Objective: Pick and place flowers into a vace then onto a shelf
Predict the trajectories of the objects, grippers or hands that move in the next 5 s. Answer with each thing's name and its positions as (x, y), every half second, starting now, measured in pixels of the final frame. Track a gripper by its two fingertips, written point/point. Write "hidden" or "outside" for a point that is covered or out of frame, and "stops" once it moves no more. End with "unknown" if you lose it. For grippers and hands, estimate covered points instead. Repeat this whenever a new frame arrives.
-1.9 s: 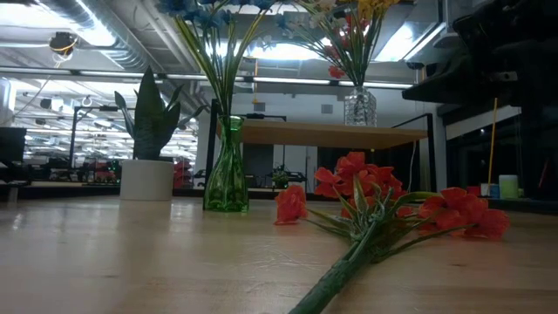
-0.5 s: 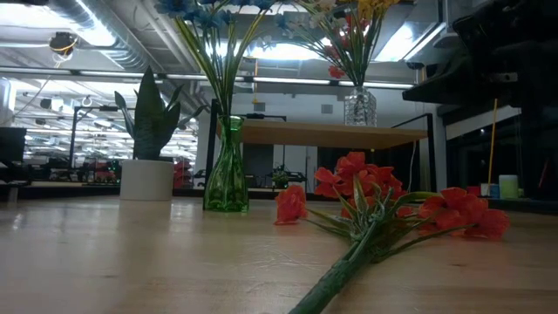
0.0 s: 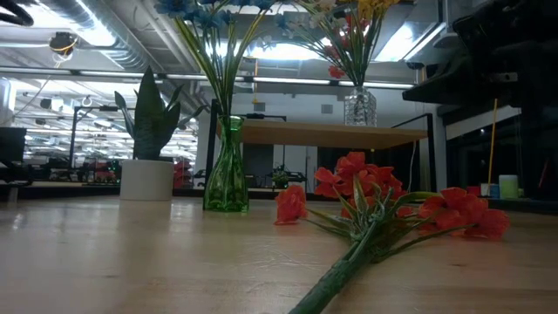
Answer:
purple flower bunch: hidden hidden (26, 174) (30, 176) (35, 179) (39, 181) (81, 153) (129, 106) (211, 72) (255, 54) (257, 44)
robot's left gripper: outside outside outside outside outside outside outside (32, 157)/(32, 156) (104, 112)/(104, 111) (279, 52)/(279, 51) (290, 16)/(290, 15)

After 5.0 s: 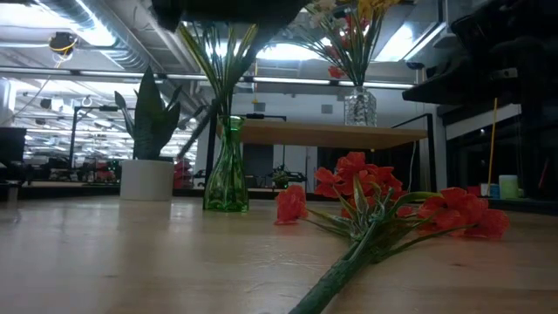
purple flower bunch: (257, 44) (257, 54) (251, 41) (249, 32) (252, 30) (255, 27) (257, 28) (258, 31) (259, 39) (253, 42) (247, 45)
green glass vase: (227, 167) (227, 167) (227, 167) (227, 167) (227, 167) (227, 167) (227, 167) (227, 167) (227, 167) (219, 166) (211, 166)
blue flower bunch: (221, 58) (221, 58) (215, 60) (211, 61) (210, 62) (209, 63) (209, 63) (209, 64) (208, 66) (201, 66) (193, 66)
robot's left gripper: (290, 16)/(290, 15) (261, 63)/(262, 63) (264, 38)/(265, 38) (267, 21)/(268, 21) (269, 23)/(270, 23) (263, 12)/(264, 12) (267, 18)/(268, 18) (264, 26)/(265, 26) (264, 40)/(265, 41) (259, 51)/(260, 51) (243, 56)/(245, 56)
robot's right gripper: (403, 98)/(402, 98) (403, 98)/(402, 98) (403, 98)/(402, 98) (403, 98)/(402, 98) (405, 106)/(404, 106) stops

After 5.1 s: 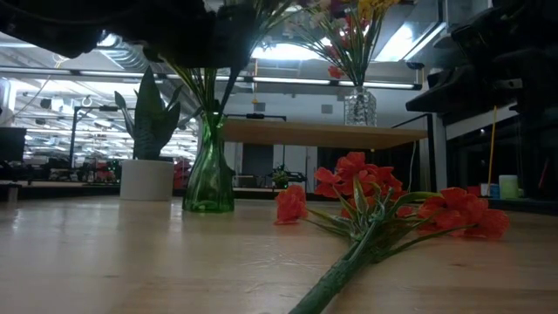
purple flower bunch: (246, 45) (244, 47) (241, 48) (235, 51) (230, 53) (223, 54) (218, 52) (172, 42) stops
green glass vase: (209, 166) (211, 166) (212, 166) (212, 166) (210, 166) (202, 165) (198, 164) (152, 160) stops
blue flower bunch: (192, 66) (192, 67) (192, 67) (191, 67) (189, 66) (181, 64) (179, 58) (148, 44) stops
robot's left gripper: (243, 61)/(245, 61) (240, 75)/(243, 75) (232, 71)/(242, 72) (209, 62)/(225, 64) (196, 49)/(212, 50) (192, 26)/(203, 18) outside outside outside outside outside

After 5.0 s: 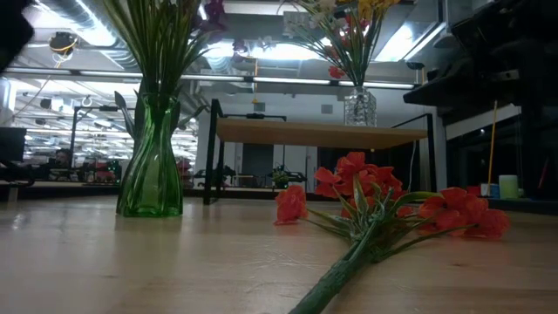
red flower bunch: (382, 222) (382, 222) (382, 222) (382, 222) (382, 222) (382, 222) (380, 225) (375, 228) (399, 178) (445, 57) (453, 17)
robot's left gripper: outside (64, 149)/(63, 149) (68, 162)/(67, 162) (84, 180)/(84, 180) (82, 190)/(81, 190) (80, 183)/(80, 183) (34, 119)/(34, 119) outside outside outside outside
robot's right gripper: (404, 100)/(403, 100) (408, 112)/(408, 112) (433, 71)/(433, 71) (411, 70)/(409, 70) (399, 118)/(365, 113) (409, 223)/(358, 202) (378, 250)/(333, 228) (339, 257)/(332, 253) (383, 214)/(381, 214) (418, 73)/(417, 73) outside

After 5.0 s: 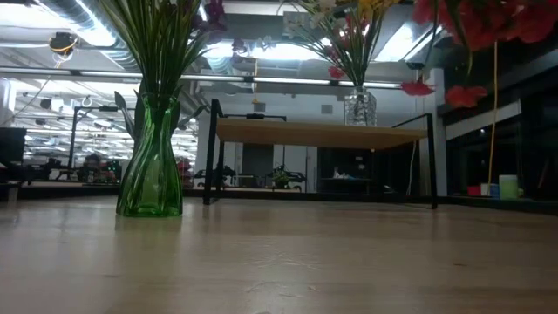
red flower bunch: (453, 17) (452, 17) (438, 20) (425, 23) (405, 26) (404, 26) (404, 27) (405, 28) (405, 29) (405, 30) (437, 13)
robot's left gripper: outside outside outside outside (336, 10)/outside (331, 20)/(341, 0) (329, 20)/(336, 6) (329, 19)/(335, 7) (331, 20)/(331, 18) (330, 21)/(330, 21) outside
robot's right gripper: outside outside outside (373, 8)/(372, 8) (359, 27)/(358, 27) (357, 24)/(357, 24) (351, 22)/(351, 22) (347, 18)/(347, 18) (347, 18)/(347, 18) outside outside

